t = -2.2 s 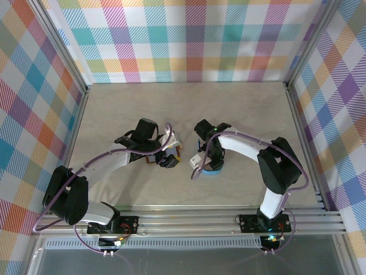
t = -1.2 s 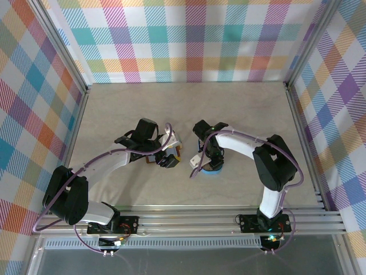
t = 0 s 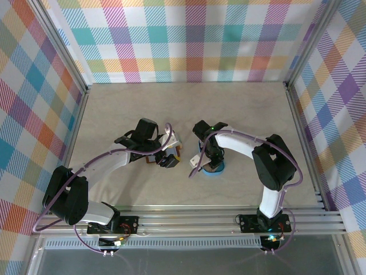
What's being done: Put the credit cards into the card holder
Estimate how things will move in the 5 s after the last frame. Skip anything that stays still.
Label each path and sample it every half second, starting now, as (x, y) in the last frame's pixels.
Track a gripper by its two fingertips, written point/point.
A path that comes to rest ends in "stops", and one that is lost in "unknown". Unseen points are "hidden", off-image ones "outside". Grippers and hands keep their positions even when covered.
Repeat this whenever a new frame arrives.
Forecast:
white credit card with red print: (212, 165) (213, 166) (211, 163) (210, 161) (207, 156) (200, 139) (194, 124) (194, 124) (194, 122) (185, 129) (184, 129)
robot's left gripper: (175, 147)/(179, 160) (175, 146)/(179, 160) (175, 146)/(179, 160) (175, 147)/(179, 160) (175, 145)/(180, 159) (177, 134)/(185, 147) (185, 128)/(190, 140) (193, 131)/(193, 131) (194, 128)/(194, 128) (184, 136)/(184, 136) (184, 133)/(184, 133)
robot's right gripper: (213, 166)/(209, 161) (212, 164)/(211, 162) (213, 163)/(213, 163) (214, 163)/(214, 163) (215, 160)/(215, 160) (212, 132)/(212, 131) (201, 123)/(201, 123) (199, 125)/(199, 125) (207, 116)/(214, 110) (206, 123)/(210, 124) (205, 126)/(208, 129)

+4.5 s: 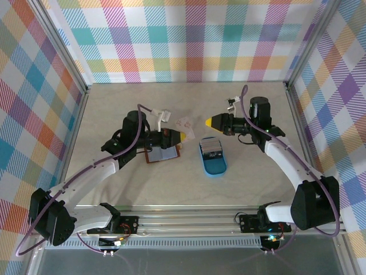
white credit card with red print: (185, 129) (184, 129) (185, 128) (189, 128) (191, 129) (192, 130) (192, 132) (184, 138) (171, 148) (169, 148) (166, 148)
robot's left gripper: (184, 135)/(184, 136) (184, 132)/(184, 132) (184, 131)/(184, 131) (189, 131)/(189, 131) (191, 132)/(191, 132) (192, 136)/(192, 136) (183, 138)/(189, 136) (141, 149)/(151, 141) (135, 159)/(145, 150) (141, 158)/(146, 153) (143, 155)/(146, 152)
robot's right gripper: (206, 123)/(210, 125) (205, 126)/(208, 129) (203, 125)/(205, 129) (199, 126)/(200, 128) (197, 126)/(198, 127) (196, 128)/(197, 129) (196, 128)/(196, 128) (183, 139)/(183, 139) (174, 146)/(174, 146) (168, 147)/(168, 147) (167, 146)/(168, 146)

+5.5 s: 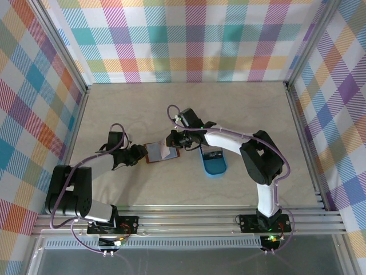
robot's left gripper: (143, 156)/(146, 153) (146, 154)/(148, 152) (147, 147)/(149, 146) (147, 146)/(148, 145) (150, 150)/(150, 150) stops

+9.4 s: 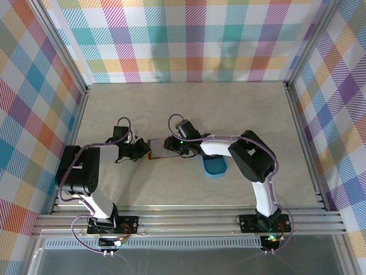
robot's right gripper: (166, 146)/(172, 147) (163, 139)/(172, 140) (162, 140)/(171, 140) (162, 143)/(171, 143) (162, 145)/(170, 144) (161, 146)/(168, 145) (159, 147)/(165, 147) (159, 148)/(163, 148) (159, 147)/(163, 148) (158, 147)/(163, 148) (164, 144)/(172, 144)

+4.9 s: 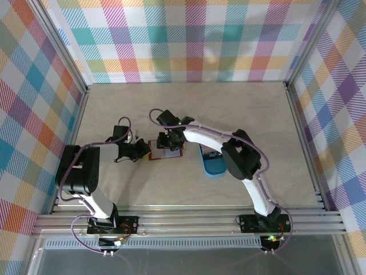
robot's right gripper: (162, 146)/(169, 147) (172, 139)/(180, 139) (165, 143)/(175, 141) (167, 147)/(178, 145) (167, 147)/(177, 145) (166, 147)/(175, 147) (163, 147)/(171, 147) (161, 144)/(170, 144) (164, 143)/(174, 143) (166, 144)/(177, 144) (165, 146)/(176, 145)

